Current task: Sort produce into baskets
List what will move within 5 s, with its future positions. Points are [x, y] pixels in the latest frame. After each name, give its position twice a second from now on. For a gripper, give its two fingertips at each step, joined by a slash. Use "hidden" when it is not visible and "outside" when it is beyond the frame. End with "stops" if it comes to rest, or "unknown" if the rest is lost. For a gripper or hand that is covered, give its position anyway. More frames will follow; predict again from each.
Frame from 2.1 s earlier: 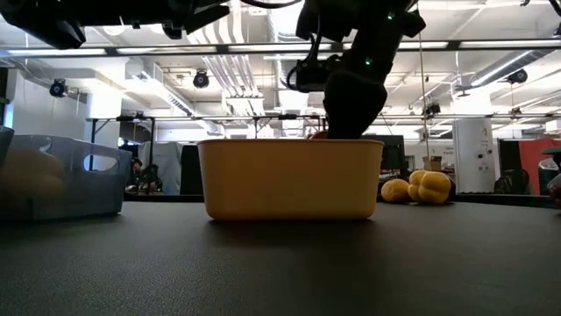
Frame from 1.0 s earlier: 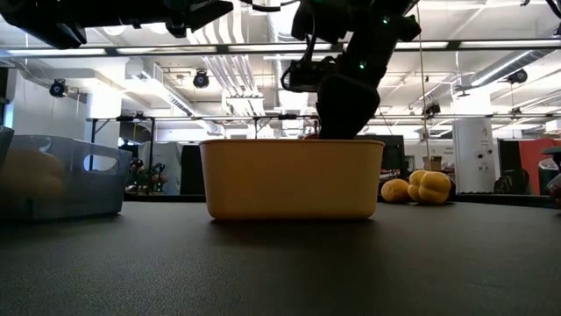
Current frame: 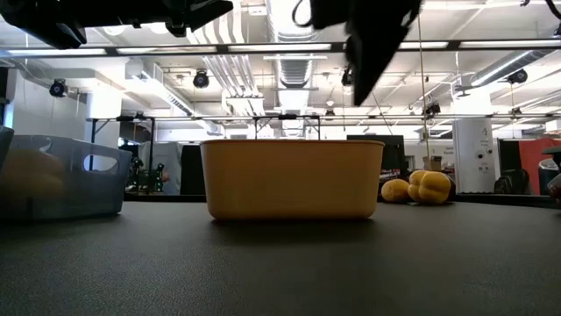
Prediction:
red apple: hidden hidden hidden hidden hidden hidden [310, 80] [306, 109] [307, 143] hidden hidden
right gripper: [358, 105]/[360, 93] [514, 35]/[517, 22] outside outside outside outside [309, 83]/[324, 88] [302, 115]/[320, 116] [320, 147]/[336, 139] [409, 140]/[404, 127] [523, 160]/[503, 152]

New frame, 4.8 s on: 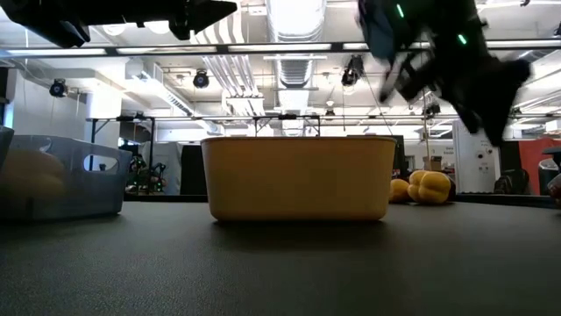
yellow plastic basket: [299, 178] [299, 178] [299, 178] [299, 178] [300, 178] [303, 177] [303, 177] [312, 177] [330, 177] stops
dark red grape bunch: [558, 191] [558, 191] [544, 184] [470, 147] [311, 109] [286, 145] [275, 154] hidden hidden hidden hidden
right gripper: [497, 146]/[474, 133] [559, 183]/[545, 180] [553, 188]/[534, 182] [478, 156]/[462, 152] [301, 114]/[320, 115] [273, 151]/[297, 152] [266, 107]/[281, 118] [256, 147]/[282, 151] [273, 110]/[298, 114] [367, 132]/[391, 121] [407, 149]/[437, 140]

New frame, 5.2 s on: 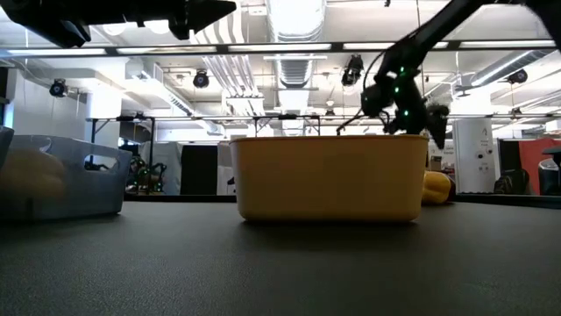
glossy dark purple fruit: [441, 189] [441, 189] [421, 160] [399, 129] [385, 112] [378, 108] [382, 112] [387, 116] [391, 119] stops
yellow bell pepper: [430, 188] [430, 188] [431, 188] [432, 188] [432, 188] [432, 188] [432, 188] [432, 188] [432, 188] [429, 187] [437, 178]
left gripper: [237, 7]/[232, 4] [237, 15]/[240, 0] [238, 19]/[245, 2] [240, 22]/[251, 4] [242, 26]/[253, 5] stops
right gripper: [408, 154]/[441, 149] [423, 187]/[443, 183] [413, 161]/[428, 156] [400, 131]/[412, 124] [390, 113]/[404, 110] [383, 106]/[404, 111] [391, 119]/[415, 124] [400, 134]/[428, 138] [409, 152]/[438, 154] [411, 184]/[434, 181] [425, 178]/[443, 173]

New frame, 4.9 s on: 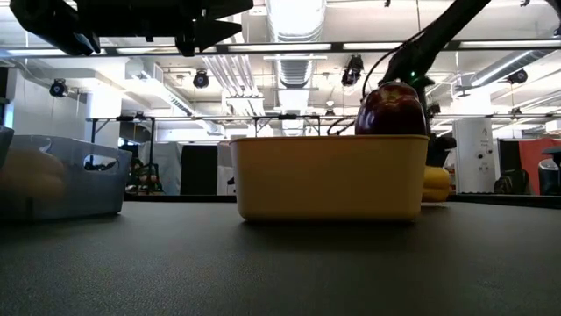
yellow bell pepper: [429, 183] [493, 143] [558, 102] [436, 68] [304, 102] [255, 165] [280, 171] [305, 177] [322, 174] [297, 128] [200, 45]
left gripper: [242, 28]/[253, 5] outside outside [0, 33]/[67, 64] [0, 48]/[70, 73] [43, 79]/[108, 93] [136, 116]/[182, 117] [229, 154]/[255, 140] [315, 205]/[311, 178] [334, 190]/[305, 160] [233, 82]/[210, 62]
right gripper: [415, 185]/[435, 179] [488, 134]/[498, 133] [559, 83]/[559, 88] [409, 33]/[445, 53] [247, 78]/[330, 88] [218, 115]/[313, 122] [298, 114]/[357, 117] [378, 113]/[401, 112] [399, 114]/[415, 125] [391, 98]/[409, 114] [397, 61]/[407, 60]

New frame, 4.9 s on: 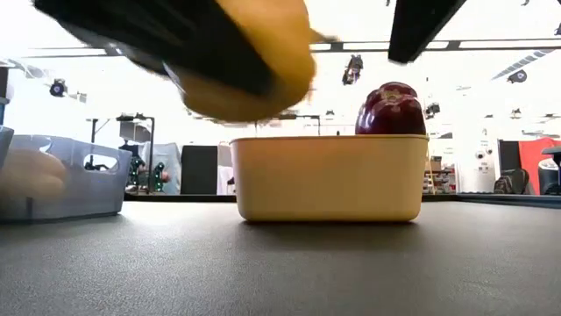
yellow bell pepper: [235, 48] [88, 53] [62, 140] [76, 171] [79, 177] stops
yellow lemon: hidden hidden hidden hidden hidden hidden hidden hidden [393, 18] [312, 123] [248, 203]
left gripper: [277, 90]/[241, 68] [88, 80]/[108, 66] [38, 154]/[62, 148] [30, 122]/[50, 119] outside outside outside outside outside [35, 105]/[118, 126] [140, 162]/[179, 162]
right gripper: [397, 61]/[407, 60] outside outside outside outside outside outside outside [394, 0]/[458, 44] [281, 124]/[341, 132] [208, 221]/[267, 202]

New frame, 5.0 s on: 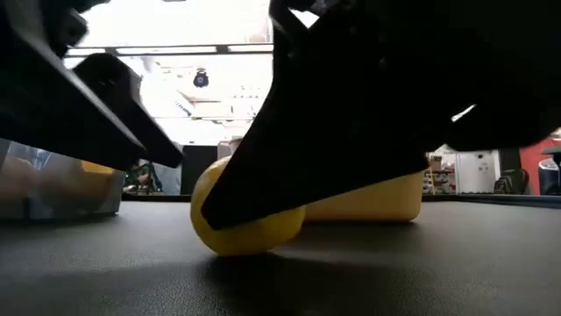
yellow bell pepper: [79, 177] [79, 177] [79, 177] hidden [79, 177] [79, 177] [87, 177] stops
yellow lemon: [248, 203] [254, 207] [254, 207] [256, 207] [222, 128] hidden hidden hidden hidden hidden hidden
translucent grey basket with handles: [56, 177] [56, 177] [56, 177] hidden [56, 177] [56, 177] [64, 178] stops
dark grey-green basket: [3, 158] [3, 158] [3, 158] hidden [3, 158] [3, 158] [9, 169] stops
left gripper: [140, 162]/[179, 162] [173, 148]/[228, 149] [194, 123]/[248, 135] [273, 245]/[278, 198] [227, 179]/[253, 138] outside outside outside outside outside outside
right gripper: [208, 221]/[267, 202] [242, 252]/[300, 215] [271, 248]/[331, 212] [275, 246]/[337, 211] [349, 137]/[376, 149] [438, 74]/[454, 76] [470, 85]/[484, 79] outside outside outside outside

